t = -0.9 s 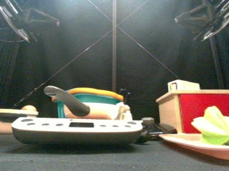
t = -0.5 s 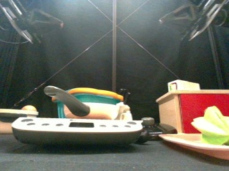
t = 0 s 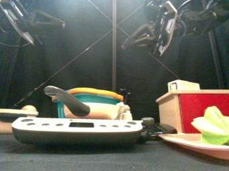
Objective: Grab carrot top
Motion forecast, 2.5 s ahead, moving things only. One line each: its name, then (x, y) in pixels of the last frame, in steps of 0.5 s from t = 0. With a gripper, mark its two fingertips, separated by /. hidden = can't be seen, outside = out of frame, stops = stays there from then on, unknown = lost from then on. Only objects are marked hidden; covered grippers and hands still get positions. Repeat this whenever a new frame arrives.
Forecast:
right gripper: (122, 46)/(124, 48) (104, 66)/(107, 71) (85, 86)/(91, 94) (78, 99)/(87, 106) (80, 109)/(87, 112) (79, 109)/(82, 111)

